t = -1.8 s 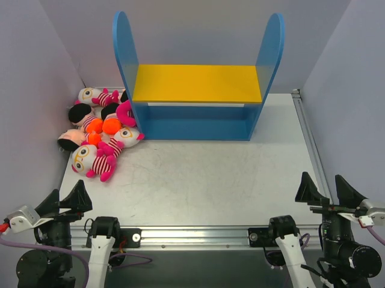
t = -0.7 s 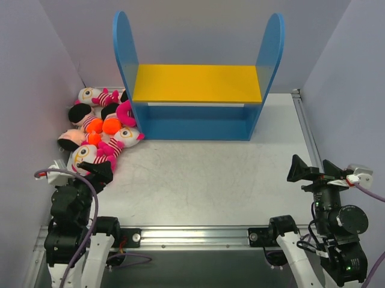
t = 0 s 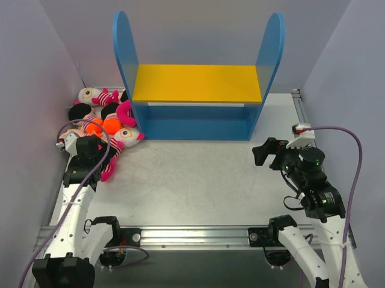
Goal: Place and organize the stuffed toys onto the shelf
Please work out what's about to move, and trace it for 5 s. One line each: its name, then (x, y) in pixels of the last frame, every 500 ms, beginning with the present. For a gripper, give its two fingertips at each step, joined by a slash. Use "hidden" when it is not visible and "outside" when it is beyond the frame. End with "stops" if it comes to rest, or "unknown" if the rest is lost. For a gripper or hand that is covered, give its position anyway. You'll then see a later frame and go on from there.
pink and white striped plush panda: (93, 161) (93, 161) (93, 161) (93, 162) (121, 158) (157, 157) (175, 156) (180, 157) (180, 156) (198, 156) (214, 142)
robot's left gripper: (97, 166)/(110, 150) (87, 171)/(95, 153) (94, 172)/(100, 159) (97, 166)/(97, 166) (116, 160)/(116, 160) (162, 167)/(162, 167) (174, 163)/(174, 163) (180, 164)/(180, 164) (179, 163)/(181, 162) (156, 156)/(171, 150) (121, 157)/(138, 152)
robot's right gripper: (253, 149)/(276, 149) (243, 151)/(264, 149) (237, 156)/(257, 152) (236, 158)/(256, 152) (230, 160)/(249, 154) (203, 171)/(220, 164) (184, 176)/(200, 169) (180, 177)/(195, 172) (188, 174)/(190, 174) (203, 167)/(205, 167) (222, 151)/(225, 150)

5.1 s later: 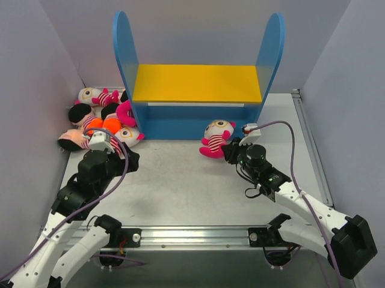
pink and white striped plush panda: (217, 139) (220, 126) (222, 127) (227, 126) (230, 127) (230, 127) (230, 127) (231, 126) (231, 124) stops
robot's left gripper: (119, 158)/(138, 154) (115, 162)/(134, 161) (113, 160)/(132, 159) stops
robot's right gripper: (223, 146)/(226, 146) (225, 133)/(228, 133) (228, 135)/(231, 134) (233, 134)/(241, 134) (236, 127)/(248, 129) (237, 142)/(245, 149) (237, 138)/(243, 145) (238, 139)/(243, 144) (241, 135)/(242, 136) stops

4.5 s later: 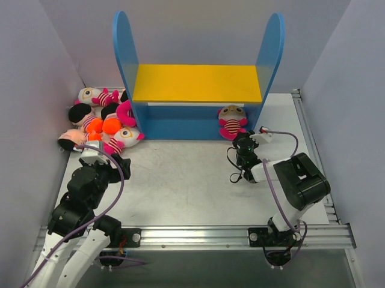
pink and white striped plush panda: (131, 113) (131, 113) (131, 113) (131, 113) (131, 113) (131, 113) (131, 113) (131, 113) (132, 114) (125, 113) (128, 129)
robot's left gripper: (110, 160)/(129, 159) (110, 160)/(129, 159) (110, 160)/(129, 159) (111, 160)/(130, 159) (112, 160)/(131, 158) (103, 157)/(120, 150) (103, 132)/(118, 123) (108, 114)/(121, 106) (122, 108)/(122, 108) (114, 109)/(114, 109) (113, 124)/(113, 124)
robot's right gripper: (241, 133)/(242, 134) (241, 132)/(242, 134) (238, 129)/(247, 137) (240, 127)/(254, 140) (249, 130)/(269, 140) (242, 143)/(263, 147) (237, 149)/(258, 150) (234, 151)/(253, 150) (231, 151)/(251, 150) (227, 153)/(245, 150) (209, 159)/(225, 154)

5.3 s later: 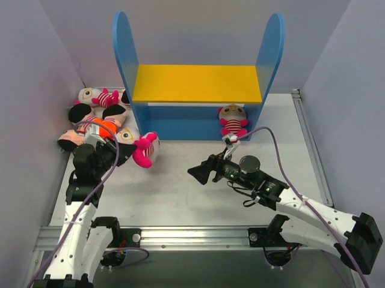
pink and white striped plush panda: (146, 150) (157, 155) (167, 160) (173, 162) (180, 165) (182, 175) (181, 175) (180, 167) (177, 153) (177, 145) (177, 143)
robot's left gripper: (135, 145)/(135, 145) (150, 155)/(150, 155) (156, 156)/(156, 156) (153, 161)/(158, 158) (151, 167)/(165, 162) (161, 174)/(174, 167) (172, 177)/(183, 171) (178, 169)/(178, 169) (174, 156)/(174, 156) (175, 146)/(175, 146) (176, 145)/(176, 145)
robot's right gripper: (189, 170)/(202, 162) (162, 181)/(174, 172) (155, 176)/(164, 170) (166, 174)/(168, 173) (183, 183)/(184, 181) (187, 192)/(187, 190) (185, 190)/(185, 188) (184, 191)/(185, 183) (189, 179)/(204, 162) (188, 167)/(203, 164) (184, 161)/(198, 162)

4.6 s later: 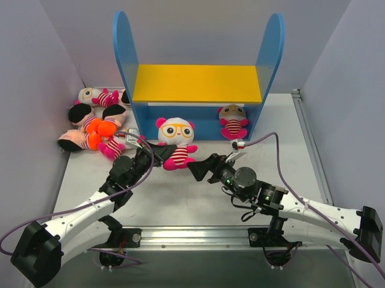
pink and white striped plush panda: (177, 143) (178, 143) (179, 144) (201, 146) (205, 138) (204, 127) (203, 120) (206, 119) stops
robot's left gripper: (175, 145)/(175, 145) (176, 145)/(176, 145) (178, 146)/(179, 146) (161, 152)/(171, 149) (126, 151)/(144, 149) (104, 158)/(125, 156) (97, 160)/(119, 157) stops
robot's right gripper: (188, 163)/(203, 161) (184, 160)/(197, 161) (189, 159)/(191, 159) (205, 156)/(207, 157) (214, 149)/(217, 149) (207, 136)/(209, 136) (207, 129)/(209, 129) (211, 129)/(213, 129) (214, 129)/(217, 129) (215, 129)/(217, 130) (212, 128)/(214, 128)

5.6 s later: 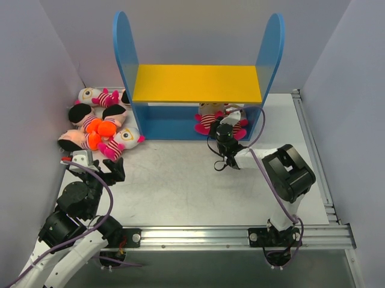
robot's right gripper: (213, 124)/(215, 124) (213, 127)/(218, 128) (213, 125)/(221, 127) (212, 129)/(224, 130) (202, 132)/(213, 127) (198, 145)/(207, 137) (196, 139)/(204, 132) (199, 134)/(201, 132) (200, 132)/(202, 131) (200, 131)/(203, 129) (196, 136)/(205, 130)

